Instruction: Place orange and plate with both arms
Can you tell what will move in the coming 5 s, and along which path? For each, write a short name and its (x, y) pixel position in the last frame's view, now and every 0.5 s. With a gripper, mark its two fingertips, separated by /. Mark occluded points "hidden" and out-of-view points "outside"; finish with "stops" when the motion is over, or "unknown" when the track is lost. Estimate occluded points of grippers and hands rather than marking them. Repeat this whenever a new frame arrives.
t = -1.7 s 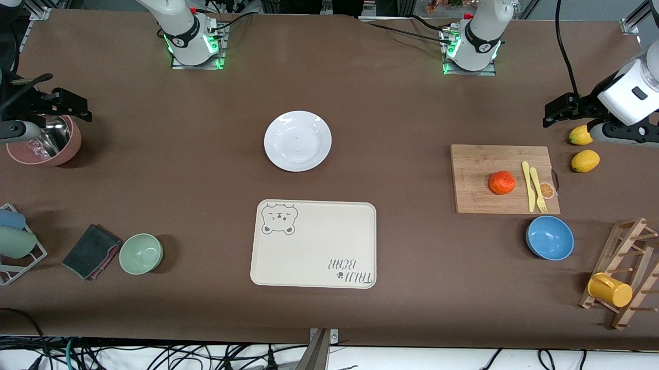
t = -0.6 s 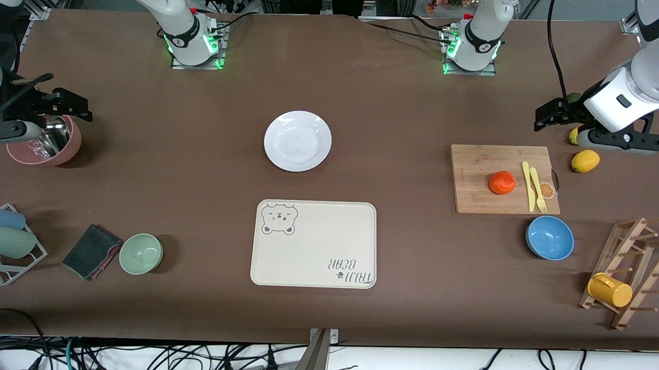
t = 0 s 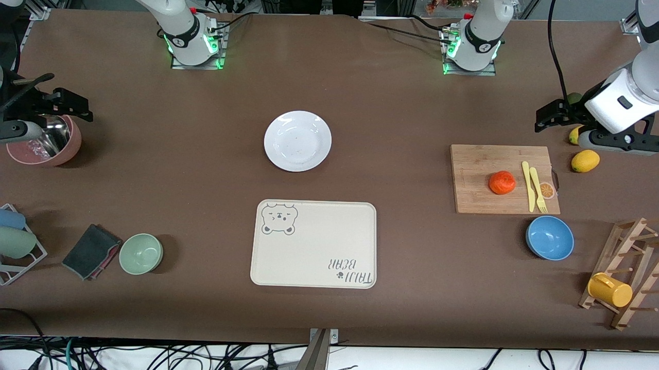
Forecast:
robot's left gripper: (538, 128)/(578, 133) (538, 128)/(578, 133) (539, 128)/(579, 133) (539, 128)/(579, 133) (539, 129)/(579, 134) (539, 129)/(579, 134) (539, 130)/(579, 134) (539, 131)/(578, 135) (516, 164)/(550, 167) (503, 196)/(533, 197) (493, 191)/(521, 193)

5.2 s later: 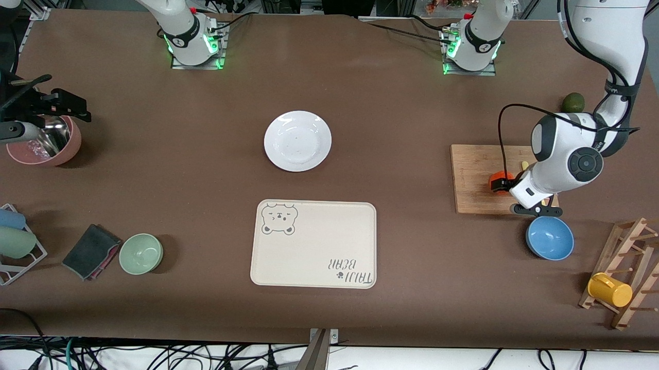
orange fruit: (501, 183) (501, 183) (488, 179) (472, 175) hidden hidden hidden (300, 129) stops
robot's left gripper: (496, 188)/(524, 190) (493, 184)/(518, 185) (489, 181)/(509, 182) (417, 170)/(437, 167) (322, 129)/(342, 124) (294, 130)/(311, 125) (288, 139)/(312, 132) (320, 152)/(347, 142) (411, 185)/(442, 178) (448, 186)/(480, 181) (452, 187)/(484, 182)
robot's right gripper: (45, 123)/(87, 118) (45, 123)/(87, 118) (45, 123)/(87, 118) (45, 123)/(86, 118) (44, 123)/(86, 118) (44, 123)/(86, 118) (44, 123)/(86, 118) (48, 130)/(89, 123) (69, 138)/(106, 129) (75, 144)/(110, 136) (137, 155)/(160, 146)

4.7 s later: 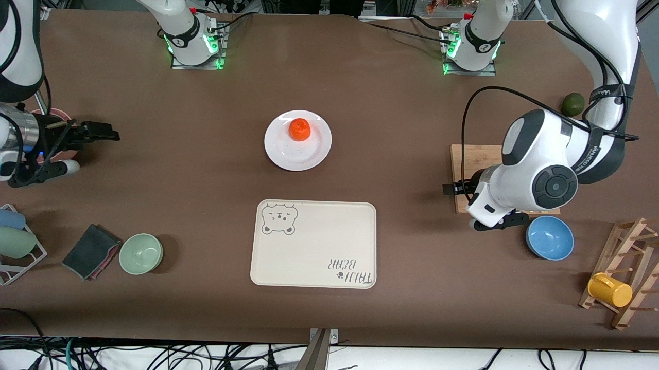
orange fruit: (300, 129) (300, 129) (300, 129) (300, 129) (300, 129) (300, 129) (300, 129) (300, 129) (305, 130) (308, 134) (308, 153)
white plate: (298, 141) (298, 141) (298, 141) (298, 141) (298, 141) (298, 141) (298, 141) (298, 141) (303, 140) (304, 143) (302, 161)
robot's left gripper: (449, 186)/(481, 181) (457, 188)/(488, 183) (493, 192)/(527, 195) (523, 189)/(560, 192) (539, 171)/(579, 172) (549, 157)/(588, 158) (557, 133)/(598, 135) (555, 122)/(597, 125) (544, 120)/(586, 124) (540, 127)/(580, 130) (540, 127)/(580, 131)
robot's right gripper: (87, 146)/(118, 137) (156, 159)/(177, 150) (216, 159)/(233, 152) (244, 151)/(259, 145) (259, 147)/(274, 142) (263, 145)/(275, 142) (267, 146)/(277, 143) (272, 146)/(277, 144) (277, 144)/(279, 144) (278, 145)/(279, 144) (274, 162)/(275, 161)

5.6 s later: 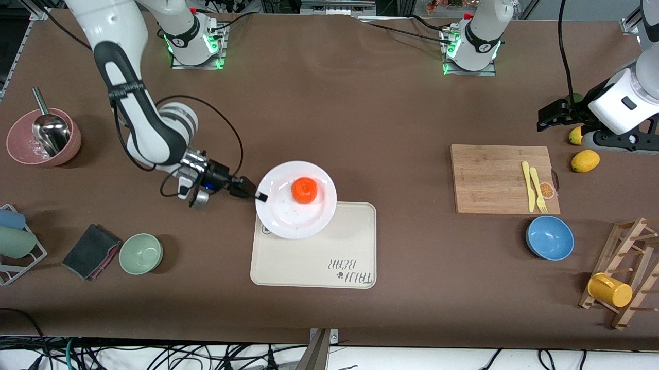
orange fruit: (304, 190) (310, 216) stops
white plate: (295, 199) (302, 225) (301, 227) stops
robot's right gripper: (267, 199)/(267, 199) (275, 225)/(275, 225) (274, 226)/(275, 225) (260, 232)/(263, 230) (229, 232)/(240, 222) (161, 209)/(179, 198) (101, 177)/(132, 170) (73, 151)/(112, 147) (79, 151)/(119, 150) (69, 146)/(107, 147) (49, 138)/(89, 140)

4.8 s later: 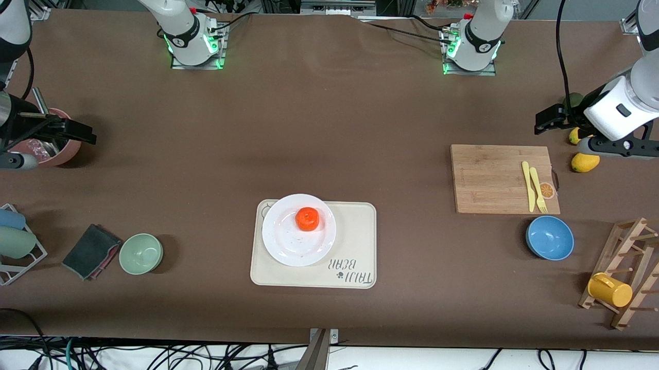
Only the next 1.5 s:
robot's right gripper: (54, 138)/(93, 140) (37, 135)/(78, 138) (41, 135)/(81, 138) (43, 136)/(83, 137)

